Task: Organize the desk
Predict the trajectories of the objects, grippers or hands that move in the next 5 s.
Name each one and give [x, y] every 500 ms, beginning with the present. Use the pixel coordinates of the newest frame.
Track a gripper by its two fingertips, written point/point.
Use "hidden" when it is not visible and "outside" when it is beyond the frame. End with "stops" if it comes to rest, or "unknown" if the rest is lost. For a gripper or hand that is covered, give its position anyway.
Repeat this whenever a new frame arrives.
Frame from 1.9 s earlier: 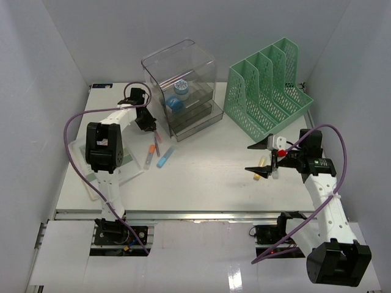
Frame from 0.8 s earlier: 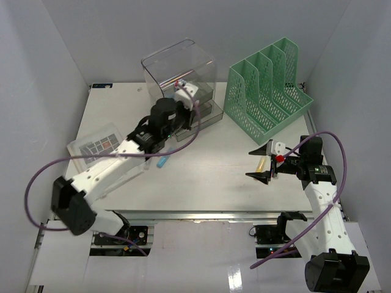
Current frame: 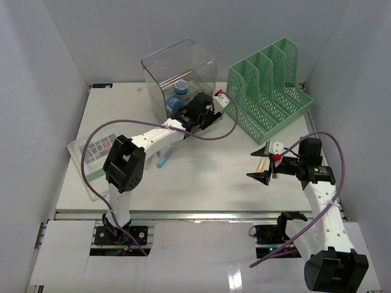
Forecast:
purple pen: [157, 146] [157, 146] [157, 146] [157, 146] [157, 146] [157, 146] hidden [191, 147] hidden hidden hidden
robot's left gripper: [195, 106]/[205, 118] [172, 125]/[189, 131] [149, 161]/[156, 159] [155, 149]/[163, 147] [155, 152]/[161, 151] [156, 150]/[158, 150] [149, 146]/[151, 145] [182, 155]/[183, 156] [205, 123]/[206, 125] [200, 113]/[201, 115] [192, 112]/[195, 117]
robot's right gripper: [246, 173]/[250, 154] [252, 171]/[262, 154] [248, 167]/[256, 151] [247, 167]/[255, 152] stops

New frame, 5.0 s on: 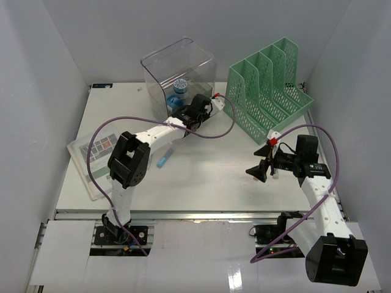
smoky plastic drawer: [193, 115] [193, 115] [192, 114] [191, 112] [189, 110] [187, 107] stops
smoky plastic drawer: hidden hidden hidden hidden hidden [186, 114] [186, 113] [185, 113] [185, 114] [188, 119] [190, 121]
robot's left gripper: [192, 112]/[195, 117] [210, 117]/[212, 119] [202, 134]/[204, 136] [191, 112]/[202, 121] [190, 117]/[201, 124] [192, 114]/[197, 118] [193, 113]/[197, 119] [193, 112]/[195, 114] [194, 115]/[194, 115] [201, 128]/[201, 128] [199, 131]/[207, 138]

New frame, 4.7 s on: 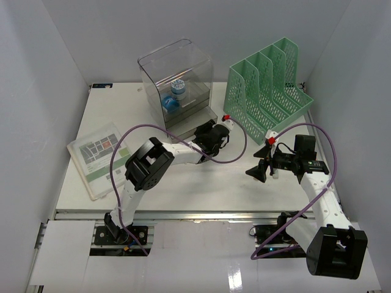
green highlighter: [274, 167] [274, 167] [274, 167] [274, 167] [277, 160] [225, 143] hidden hidden [191, 123] stops
robot's left gripper: [199, 127]/[203, 131] [200, 129]/[215, 138] [181, 152]/[197, 162] [168, 150]/[186, 161] [161, 150]/[180, 160] [159, 157]/[178, 166] [156, 169]/[174, 169] [148, 171]/[166, 168] [153, 153]/[164, 153] [147, 150]/[157, 151] [147, 153]/[151, 154]
robot's right gripper: [245, 171]/[253, 155] [255, 165]/[269, 153] [268, 168]/[285, 162] [270, 167]/[279, 165] [271, 159]/[276, 157] [218, 134]/[218, 129] [196, 116]/[195, 111] [197, 125]/[193, 110] [236, 166]/[237, 147] [238, 175]/[239, 158] [240, 173]/[241, 157]

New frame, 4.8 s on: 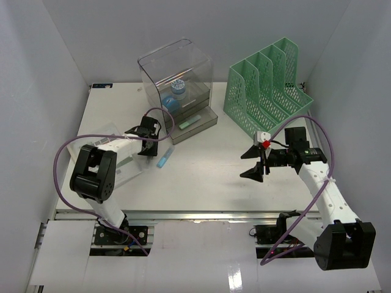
orange highlighter: [150, 157] [150, 157] hidden hidden hidden [190, 130] [190, 130] [190, 130] [190, 130] [190, 130] hidden
yellow highlighter: hidden hidden [260, 168] [260, 168] [260, 168] [260, 168] [260, 168] [260, 168] [259, 166] [225, 144] hidden
robot's left gripper: [146, 154]/[153, 154] [149, 155]/[153, 155] [194, 139]/[197, 142] [195, 119]/[197, 123] [188, 117]/[193, 125] [179, 122]/[196, 134] [150, 153]/[169, 160] [147, 156]/[166, 163] [146, 157]/[165, 164] [152, 159]/[170, 166] [153, 160]/[171, 167]
robot's right gripper: [239, 174]/[240, 157] [241, 173]/[243, 156] [242, 171]/[244, 155] [244, 170]/[247, 154] [246, 170]/[249, 153] [256, 164]/[270, 153] [256, 169]/[273, 165] [256, 169]/[267, 167] [257, 167]/[262, 166] [219, 147]/[221, 142] [189, 127]/[187, 122]

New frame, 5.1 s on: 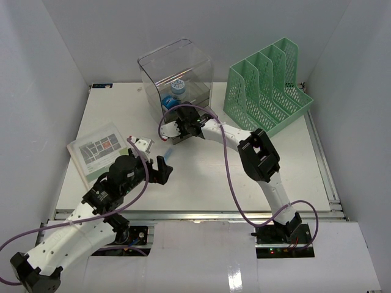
smoky plastic drawer: [190, 121] [189, 121] [189, 121] [189, 121] [189, 121] [189, 121] [189, 121] [188, 120] [188, 119] [183, 113] [183, 113]
robot's left gripper: [154, 161]/[172, 167] [156, 165]/[175, 170] [161, 154]/[176, 160] [164, 154]/[173, 158] [172, 156]/[176, 158] [195, 113]/[199, 117] [187, 112]/[194, 124] [205, 131]/[207, 133] [198, 144]/[199, 146] [185, 121]/[196, 132] [183, 122]/[195, 133]
robot's right gripper: [189, 124]/[188, 120] [193, 128]/[189, 115] [228, 168]/[229, 148] [238, 171]/[240, 152] [240, 169]/[243, 150] [242, 168]/[245, 149] [243, 167]/[246, 148] [244, 166]/[248, 147] stops

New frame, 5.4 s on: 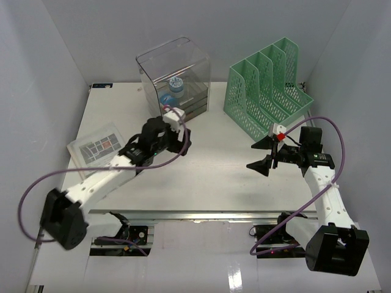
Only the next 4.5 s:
booklet in clear sleeve: [104, 161] [104, 161] [104, 161] [104, 161] [104, 161] [104, 161] [104, 161] [107, 157] [119, 149] [132, 151]
robot's left gripper: [172, 134]/[190, 142] [118, 153]/[136, 144] [108, 162]/[120, 147] [108, 165]/[121, 150] [90, 180]/[101, 163] [86, 183]/[98, 169] [82, 183]/[93, 171] [89, 174]/[92, 171] [111, 167]/[111, 167] [122, 163]/[122, 163]
robot's right gripper: [246, 165]/[251, 146] [246, 164]/[251, 146] [246, 165]/[250, 147] [218, 182]/[218, 165] [225, 174]/[225, 158] [231, 175]/[230, 159] [232, 175]/[231, 159] [233, 173]/[233, 158] [233, 173]/[232, 158] [204, 186]/[202, 167]

